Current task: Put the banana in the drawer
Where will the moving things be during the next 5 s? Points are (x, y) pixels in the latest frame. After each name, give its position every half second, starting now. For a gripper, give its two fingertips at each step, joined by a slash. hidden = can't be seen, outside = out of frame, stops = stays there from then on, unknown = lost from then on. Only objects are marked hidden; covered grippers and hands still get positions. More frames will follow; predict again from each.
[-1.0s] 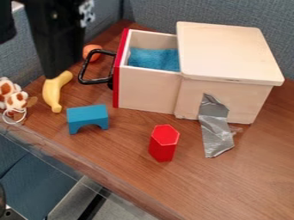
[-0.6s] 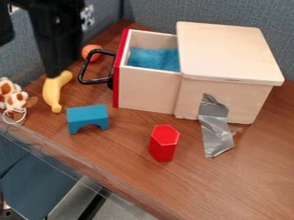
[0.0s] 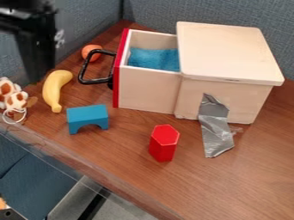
yellow toy banana: (54, 88) (54, 88) (54, 88) (54, 88) (54, 88) (54, 88) (54, 88) (53, 88) (48, 89) (58, 51) (83, 6)
black robot gripper: (0, 57)/(34, 83) (0, 55)/(38, 71) (8, 63)/(48, 75) (25, 70)/(59, 84) (40, 63)/(72, 77) (35, 67)/(67, 78) (35, 80)/(66, 89) (36, 94)/(63, 100) (34, 99)/(55, 103) (43, 60)/(65, 65) (65, 15)/(90, 20)

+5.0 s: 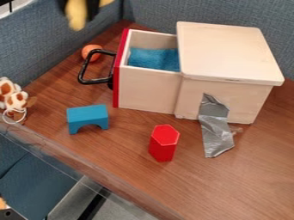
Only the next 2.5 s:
yellow toy banana: (83, 6) (113, 8) (144, 9) (154, 20) (151, 36) (149, 49)
black robot gripper: (65, 15)/(90, 20) (95, 17)/(120, 23) (125, 19)/(149, 25) (136, 24)/(160, 31) (133, 32)/(158, 40) (130, 39)/(157, 47)

